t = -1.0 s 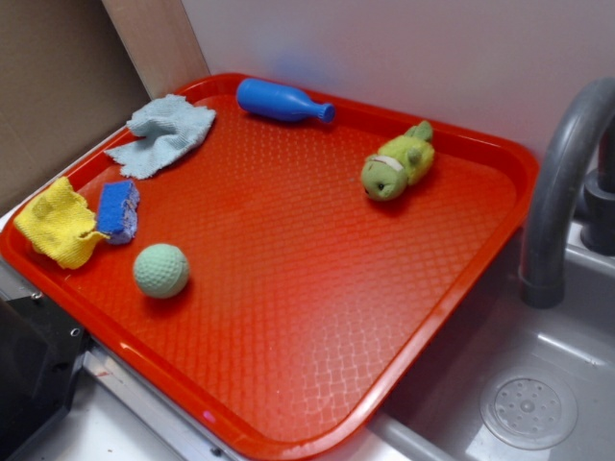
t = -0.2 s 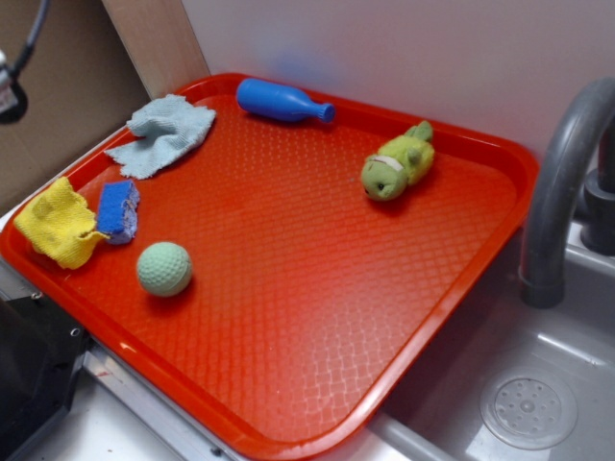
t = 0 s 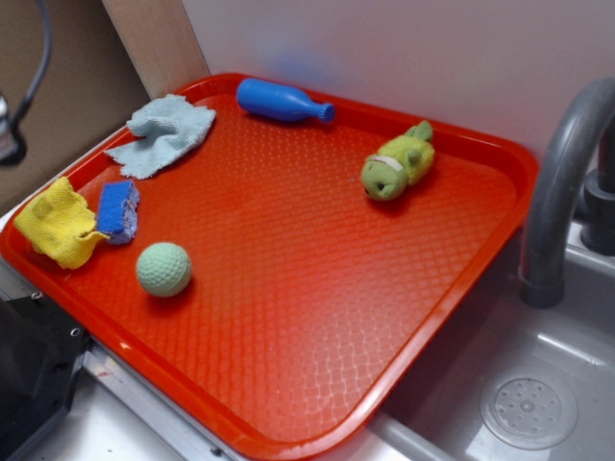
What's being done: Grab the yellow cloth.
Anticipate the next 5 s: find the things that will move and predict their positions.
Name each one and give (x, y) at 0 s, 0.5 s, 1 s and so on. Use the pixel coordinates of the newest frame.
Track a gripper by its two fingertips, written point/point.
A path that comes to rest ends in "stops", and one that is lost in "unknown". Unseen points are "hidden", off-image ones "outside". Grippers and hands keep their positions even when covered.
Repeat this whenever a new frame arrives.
robot's right gripper: outside/(14, 139) outside/(11, 163) outside/(18, 188) (20, 180)/(39, 205) (28, 188)/(37, 200) (32, 191)/(38, 199) (10, 135)/(17, 142) outside outside (5, 143)/(21, 178) (24, 187)/(43, 222)

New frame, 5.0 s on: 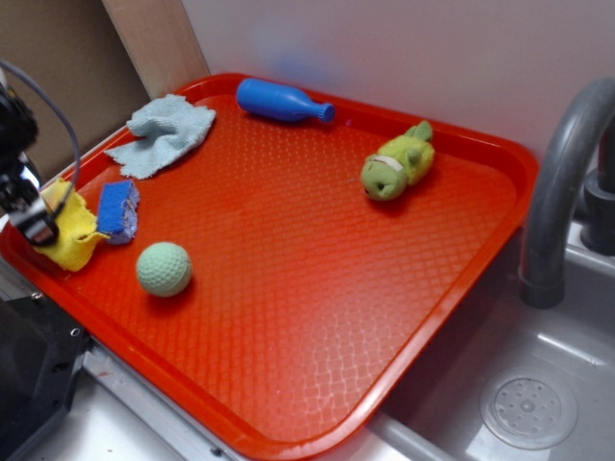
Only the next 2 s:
yellow cloth: (60, 226) (61, 228) (63, 230) (73, 126) (73, 0)
robot's right gripper: (24, 187)/(43, 222) (41, 207)/(58, 235) (47, 215)/(56, 233) (38, 125)/(54, 134) outside

